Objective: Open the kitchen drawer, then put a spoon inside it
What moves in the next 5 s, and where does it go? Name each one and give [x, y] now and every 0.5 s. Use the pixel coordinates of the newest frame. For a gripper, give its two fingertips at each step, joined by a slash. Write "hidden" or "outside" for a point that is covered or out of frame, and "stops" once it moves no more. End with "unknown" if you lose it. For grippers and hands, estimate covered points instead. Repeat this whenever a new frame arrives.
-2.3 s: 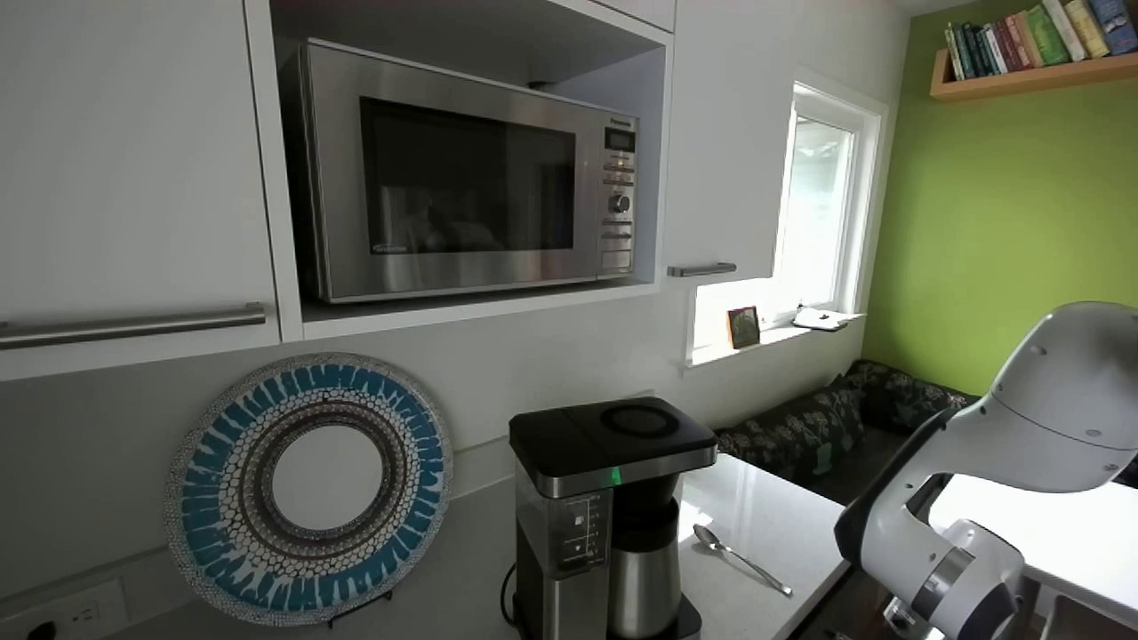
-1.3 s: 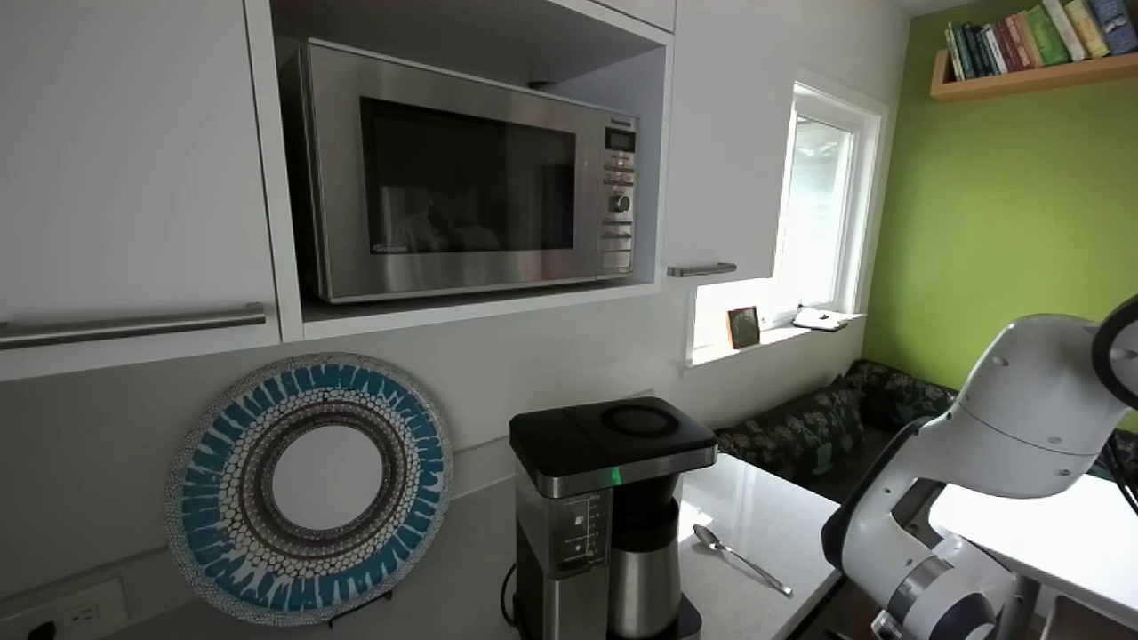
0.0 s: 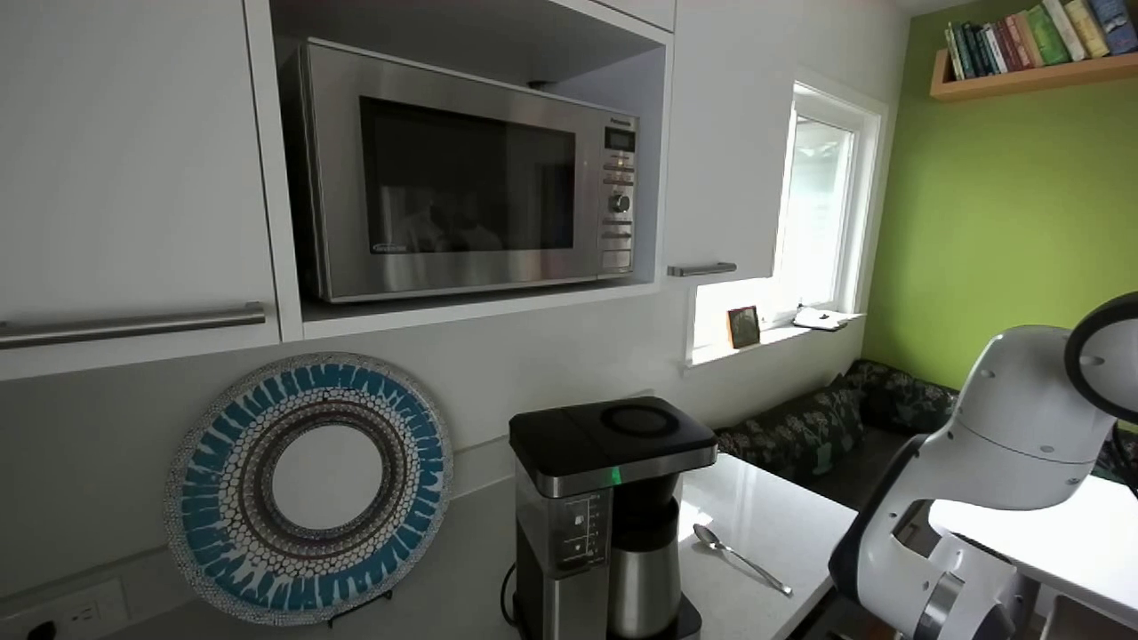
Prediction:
gripper: outside outside outside outside outside/[868, 618] outside/[843, 602] outside/[824, 621] outside/[821, 632] outside/[815, 636] outside outside

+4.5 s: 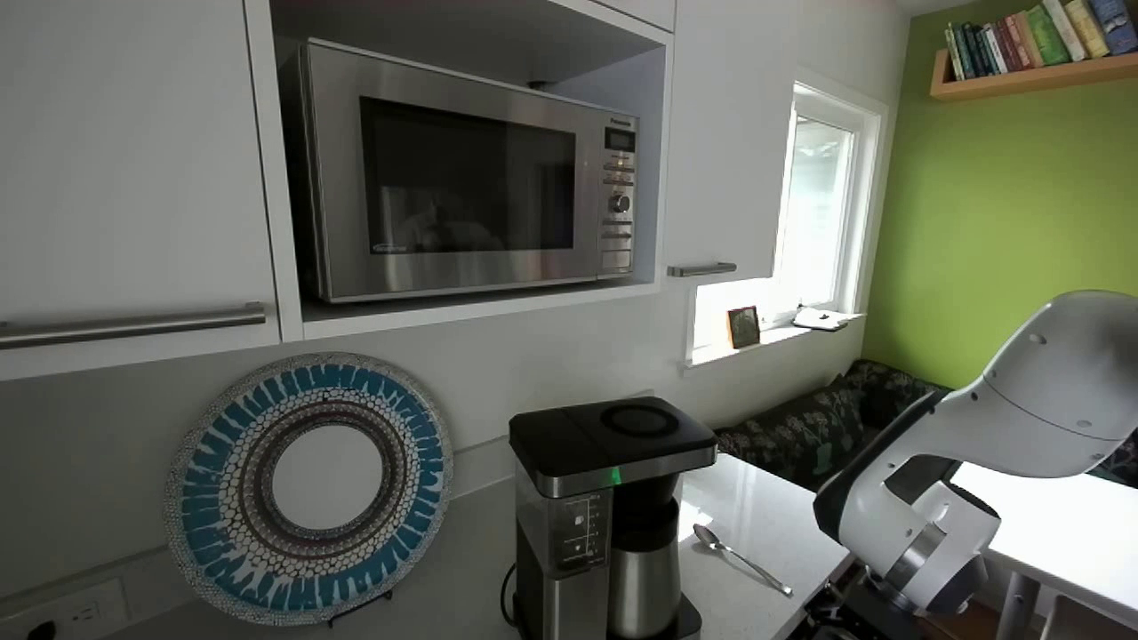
kitchen drawer with cutlery tray: [832, 610] [832, 610] [832, 610] [837, 611] [845, 615] [845, 615] [848, 616] [858, 620] [870, 625] stops

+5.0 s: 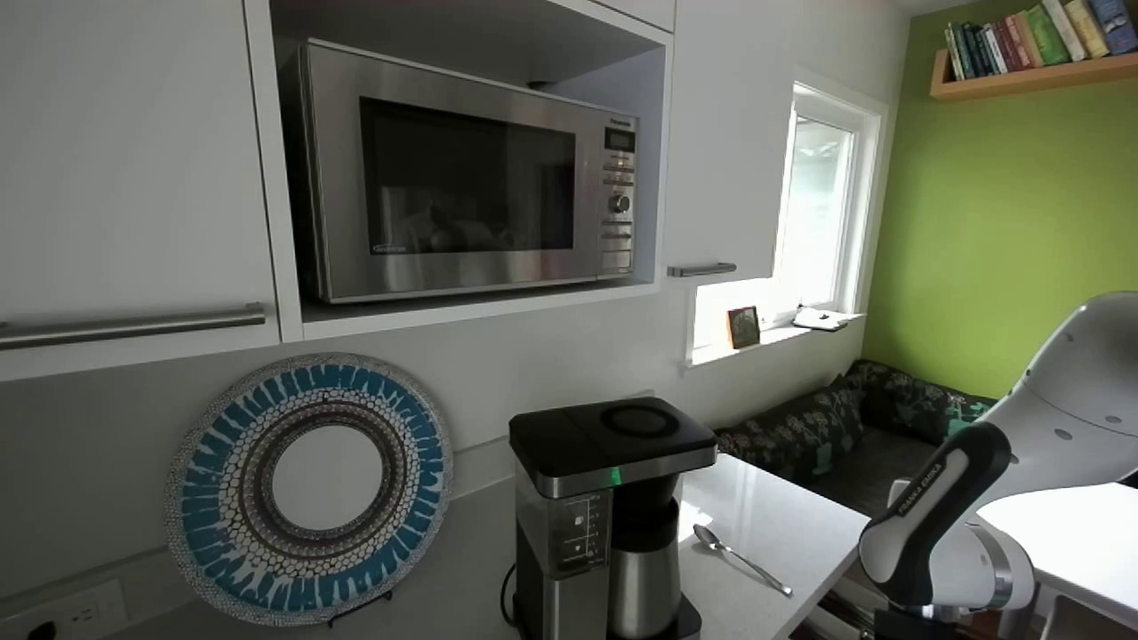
metal spoon: [740, 558] [740, 558] [740, 558] [740, 558] [740, 558] [740, 558] [740, 558] [740, 558] [741, 558] [754, 557] [767, 555]
gripper: outside outside/[864, 636] [916, 598]/[855, 577] [889, 567]/[835, 555] [833, 523]/[792, 527] [786, 519]/[754, 534] [767, 529]/[737, 546] [755, 544]/[729, 560] [737, 556]/[728, 561] [740, 562]/[738, 564] [758, 556]/[755, 558]

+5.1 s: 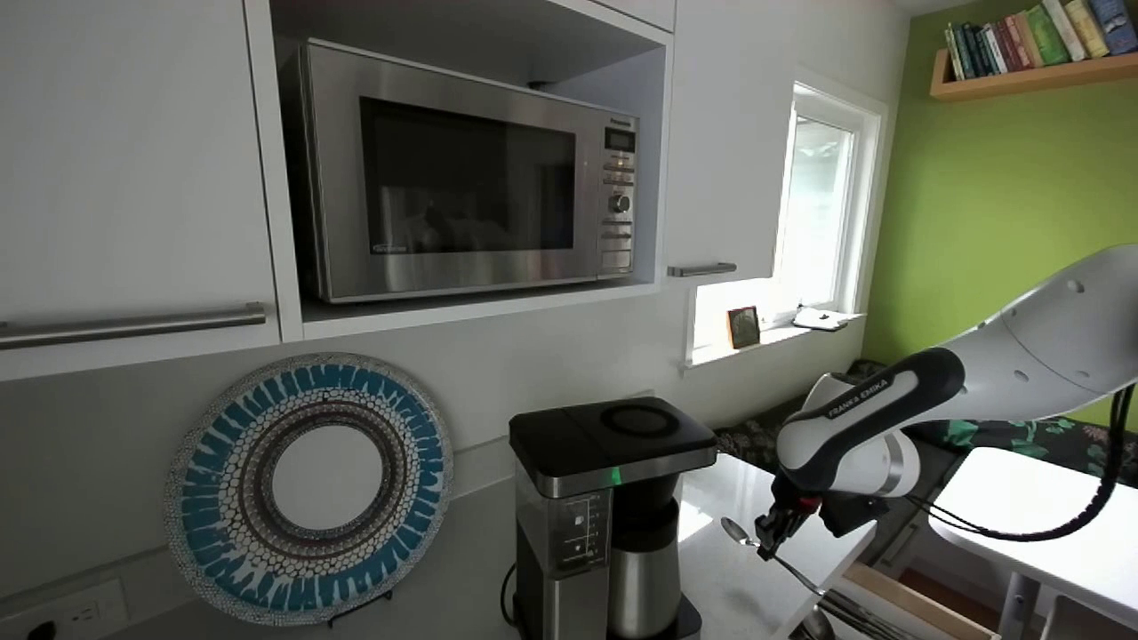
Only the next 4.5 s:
metal spoon: [770, 555] [809, 587] [847, 617] [866, 631] hidden hidden hidden hidden hidden hidden
gripper: [765, 556]/[763, 558] [802, 581]/[800, 583] [863, 627]/[861, 629] outside outside outside outside outside outside outside

